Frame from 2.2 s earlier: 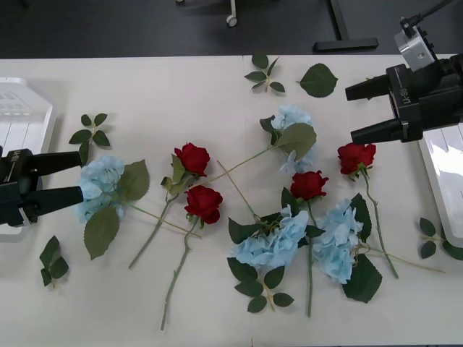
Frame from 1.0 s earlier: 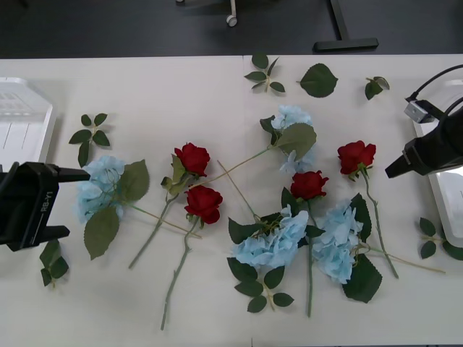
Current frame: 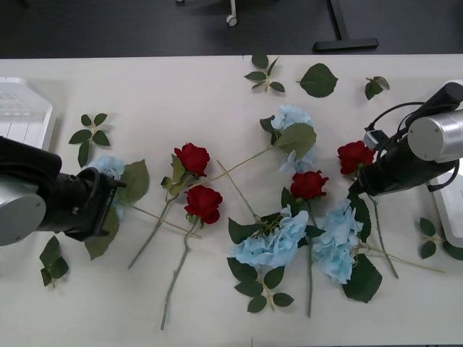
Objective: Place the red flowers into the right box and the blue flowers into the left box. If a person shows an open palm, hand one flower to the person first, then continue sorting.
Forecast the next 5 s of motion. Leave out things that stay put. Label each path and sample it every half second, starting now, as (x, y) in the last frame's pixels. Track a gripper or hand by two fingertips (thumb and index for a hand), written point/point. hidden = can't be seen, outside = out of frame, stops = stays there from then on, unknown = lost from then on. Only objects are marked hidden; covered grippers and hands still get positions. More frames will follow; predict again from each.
red rose: (367, 197) (370, 194) (391, 174) (434, 129) (461, 115) (459, 148) (459, 148) hidden hidden (459, 148) (459, 148)
blue hydrangea: (122, 203) (123, 203) (124, 204) (118, 206) (88, 174) (30, 94) hidden hidden hidden (4, 147) (4, 147)
left gripper: (126, 185)/(108, 233) (145, 185)/(129, 229) (145, 197)/(133, 226) (133, 206)/(131, 212) (98, 180)/(95, 185) (23, 114)/(21, 119) outside outside outside outside outside
right gripper: (376, 184)/(349, 191) (374, 184)/(361, 189) (389, 167)/(384, 170) (415, 142)/(410, 145) outside outside outside (431, 113)/(415, 148) (430, 124)/(416, 163) (438, 152)/(426, 193) (454, 191)/(440, 228)

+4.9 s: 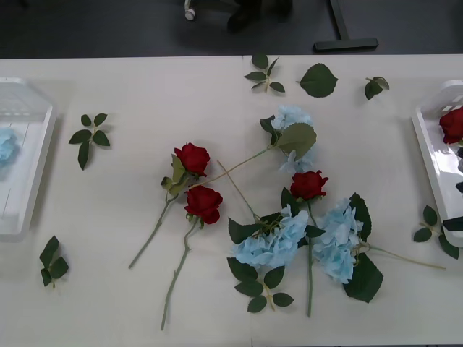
blue hydrangea: (357, 247) (357, 247) (357, 247) (357, 247) (357, 247) (357, 247) (357, 245) (360, 232) (365, 173) (330, 47) (304, 7)
left gripper: outside (56, 136)/(56, 141) (99, 160)/(106, 165) (135, 180)/(152, 188) (148, 186)/(173, 199) (160, 192)/(188, 208) (163, 194)/(182, 206) (168, 197)/(174, 202) stops
right gripper: (456, 187)/(443, 224) (442, 204)/(425, 236) (430, 225)/(413, 255) (415, 239)/(399, 268) (395, 245)/(382, 272) (378, 249)/(368, 271) (374, 245)/(370, 252) (375, 236)/(373, 240) (375, 185)/(374, 189) (336, 65)/(333, 69) (311, 6)/(308, 10)
human hand: outside outside outside outside outside (189, 60)/(221, 89) (181, 76)/(218, 107) (177, 81)/(214, 111) (190, 79)/(219, 106) (263, 81)/(258, 95) (310, 4)/(313, 21)

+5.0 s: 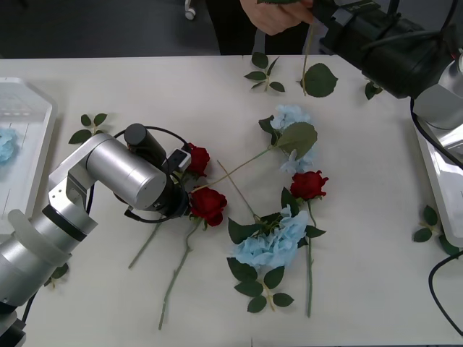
blue hydrangea: (304, 7) (290, 15) (278, 18) (241, 17) hidden hidden hidden hidden hidden hidden hidden
red rose: (175, 194) (175, 194) (175, 194) (175, 194) (175, 194) (175, 194) (175, 194) (175, 194) (175, 192) (175, 183) (175, 90)
left gripper: (168, 197)/(174, 202) (168, 197)/(174, 202) (168, 197)/(174, 202) (168, 197)/(174, 202) (168, 197)/(174, 202) (168, 197)/(174, 202) (168, 197)/(174, 202) (168, 197)/(174, 202) (169, 197)/(174, 202) (166, 191)/(171, 194) (171, 114)/(175, 116)
right gripper: (311, 6)/(308, 10) (297, 5)/(294, 9) (293, 2)/(284, 5) (296, 0)/(281, 1) (326, 33)/(309, 43) (342, 96)/(327, 108) (335, 163)/(326, 169) (338, 185)/(327, 193) (329, 197)/(315, 205) (324, 213)/(306, 218) (311, 215)/(291, 217)
human hand: (310, 4)/(313, 21) (305, 8)/(300, 25) (295, 11)/(287, 26) (250, 8)/(243, 17) outside outside outside outside outside outside outside

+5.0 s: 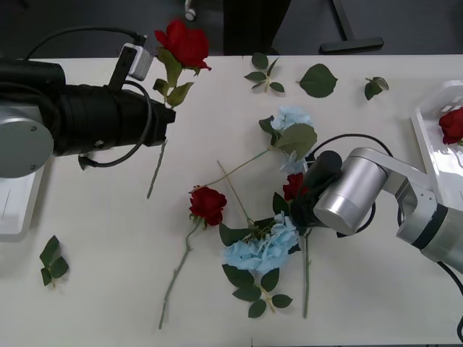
red rose: (175, 90) (217, 59) (267, 54) (313, 51) (331, 49) (334, 51) (336, 54) stops
red rose: (301, 229) (306, 217) (363, 176) (435, 127) (459, 114) (460, 124) (461, 134) hidden hidden hidden hidden
left gripper: (171, 114)/(175, 116) (223, 82)/(227, 85) (280, 73)/(285, 76) (322, 57)/(327, 60) (338, 48)/(343, 51) (343, 55)/(348, 58) (348, 62)/(354, 65) stops
right gripper: (311, 215)/(291, 217) (313, 200)/(306, 202) (371, 160)/(366, 162) outside outside outside outside outside (386, 114)/(389, 143) (366, 118)/(369, 144) (332, 125)/(335, 145)

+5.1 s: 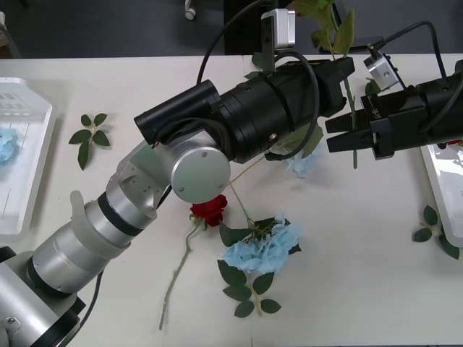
red rose: (336, 54) (335, 55) (333, 55) (337, 56) (398, 74) hidden hidden hidden hidden hidden hidden
left gripper: (348, 62)/(354, 65) (341, 63)/(360, 64) (332, 64)/(369, 64) (323, 65)/(380, 64) (292, 71)/(327, 72) (213, 133)/(229, 135) (158, 201)/(170, 204) (154, 233)/(171, 239) (166, 240)/(190, 252) (174, 236)/(204, 252) (178, 234)/(211, 250)
right gripper: (326, 127)/(328, 145) (326, 132)/(327, 141) (326, 135)/(327, 140) (335, 137)/(336, 141) (396, 149)/(397, 153) outside outside outside (459, 108)/(449, 155) (418, 111)/(421, 153) (353, 113)/(375, 151)

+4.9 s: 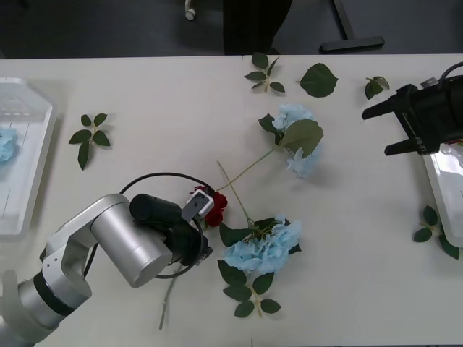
red rose: (194, 241) (194, 241) (195, 242) (191, 241) (162, 230) (154, 200) (189, 137) (241, 83) (295, 53) (324, 49) (331, 49)
left gripper: (177, 233)/(212, 251) (180, 234)/(208, 248) (184, 236)/(203, 245) (187, 236)/(192, 239) (159, 224)/(164, 227) (153, 193)/(158, 196) (187, 132)/(193, 134) (240, 78)/(245, 80) (292, 43)/(298, 45) (323, 38)/(329, 40) (330, 39)/(336, 41)
right gripper: (362, 115)/(385, 151) (314, 108)/(333, 151) (272, 100)/(288, 150) (261, 97)/(274, 145) (259, 116)/(274, 158) (250, 126)/(267, 167) (252, 142)/(267, 167) (273, 134)/(289, 157) (309, 118)/(327, 146) (360, 125)/(359, 131) (370, 116)/(369, 121)

